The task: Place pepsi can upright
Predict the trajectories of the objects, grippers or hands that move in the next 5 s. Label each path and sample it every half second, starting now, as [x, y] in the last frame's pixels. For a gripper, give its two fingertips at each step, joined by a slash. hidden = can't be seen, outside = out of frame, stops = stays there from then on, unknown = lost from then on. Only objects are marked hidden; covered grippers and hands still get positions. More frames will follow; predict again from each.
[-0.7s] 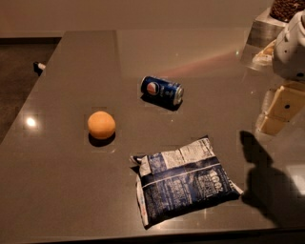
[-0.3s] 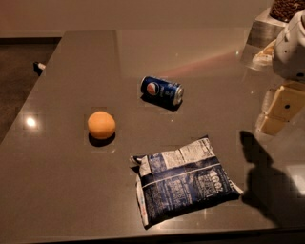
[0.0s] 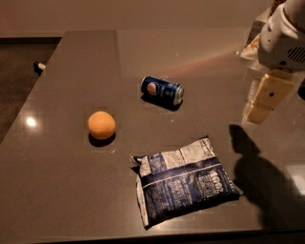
blue pepsi can: [162, 91] [162, 91] [162, 91] [162, 91] [162, 91] [162, 91] [162, 91] [161, 91] [159, 81] [159, 66] [159, 62]
robot gripper: [248, 126]/[240, 56] [216, 105]/[220, 48] [183, 93]/[196, 48] [156, 88]/[173, 53] [139, 88]/[159, 56] [137, 94]/[156, 67] [141, 97]/[157, 75] [145, 96]/[157, 80] [143, 85]/[154, 70] [144, 70]/[153, 55] [144, 62]/[153, 48]

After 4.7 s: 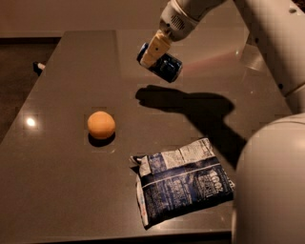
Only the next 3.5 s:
blue pepsi can: [160, 62] [158, 61] [157, 60] [155, 58] [152, 58] [153, 64] [155, 70] [157, 75]
robot gripper: [144, 65]/[152, 51] [144, 61]/[153, 46] [143, 58]/[153, 42] [142, 54]/[153, 39] [141, 55]/[153, 40] [142, 61]/[155, 46] [144, 66]/[157, 52] [140, 70]/[163, 49]

